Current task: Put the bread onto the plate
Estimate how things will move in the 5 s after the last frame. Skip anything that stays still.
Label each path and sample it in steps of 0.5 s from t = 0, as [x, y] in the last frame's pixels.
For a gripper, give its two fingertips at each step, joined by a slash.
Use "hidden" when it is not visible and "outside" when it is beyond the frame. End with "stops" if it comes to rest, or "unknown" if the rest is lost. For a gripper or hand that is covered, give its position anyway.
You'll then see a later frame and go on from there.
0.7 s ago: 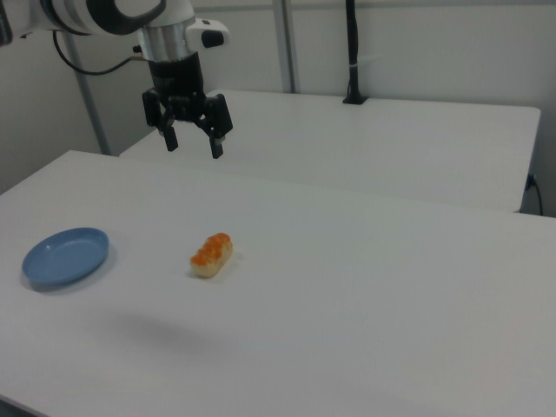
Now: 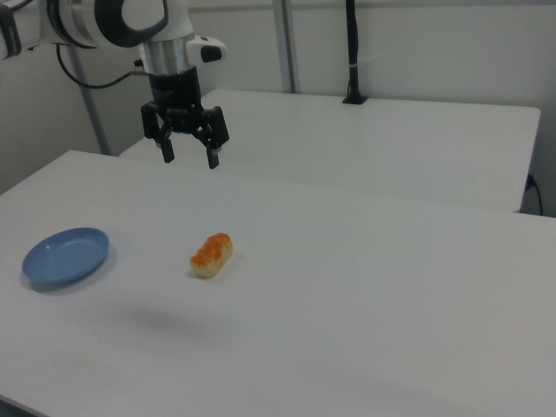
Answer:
golden bread roll: [211, 255] [211, 255] [211, 255] [211, 255] [211, 255] [211, 255] [211, 255] [211, 255] [212, 255] [208, 255] [154, 245]
gripper: [214, 168]/[173, 163] [213, 169]/[173, 165] [215, 169]/[174, 167] [212, 168]/[171, 167] [210, 172]/[169, 172] [203, 167]/[159, 170] [206, 175]/[169, 175] [211, 214]/[181, 209] [221, 253]/[194, 247] [223, 263]/[202, 258] [196, 244]/[180, 240]

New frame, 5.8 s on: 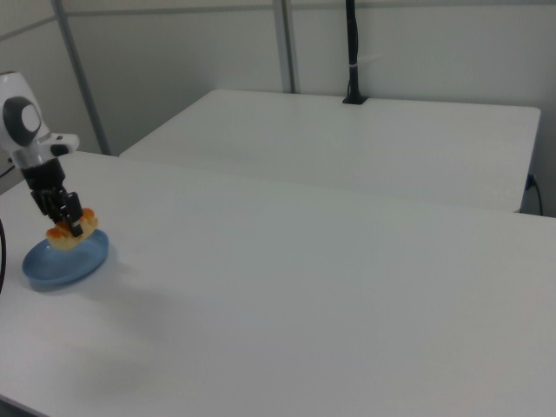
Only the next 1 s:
golden bread roll: [72, 229] [64, 250] [63, 253]
gripper: [80, 235]/[66, 231] [71, 254]/[57, 250] [72, 247]/[51, 241]

